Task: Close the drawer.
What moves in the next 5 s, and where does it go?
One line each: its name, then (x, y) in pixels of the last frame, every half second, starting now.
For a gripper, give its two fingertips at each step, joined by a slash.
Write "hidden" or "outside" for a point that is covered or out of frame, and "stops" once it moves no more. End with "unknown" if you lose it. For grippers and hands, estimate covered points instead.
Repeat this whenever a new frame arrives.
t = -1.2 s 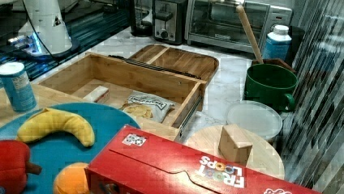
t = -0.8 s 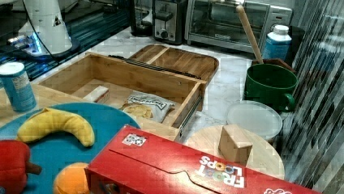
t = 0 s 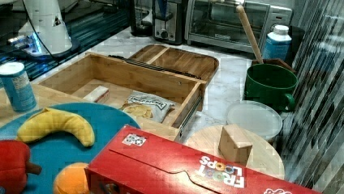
wooden drawer with black handle: (127, 95) (127, 95) (127, 95) (127, 95) (127, 95) (119, 103) (106, 114) (93, 126) (83, 136) (76, 144) (76, 144)
black robot gripper: (162, 17)/(164, 17) (169, 28)/(171, 29) (175, 40)/(178, 41) (178, 52)/(180, 53) (162, 64)/(166, 65) (151, 75)/(154, 76) (142, 85)/(145, 86) (132, 95)/(136, 96) (126, 104)/(129, 105) (121, 112)/(124, 113) (121, 113)/(125, 114)

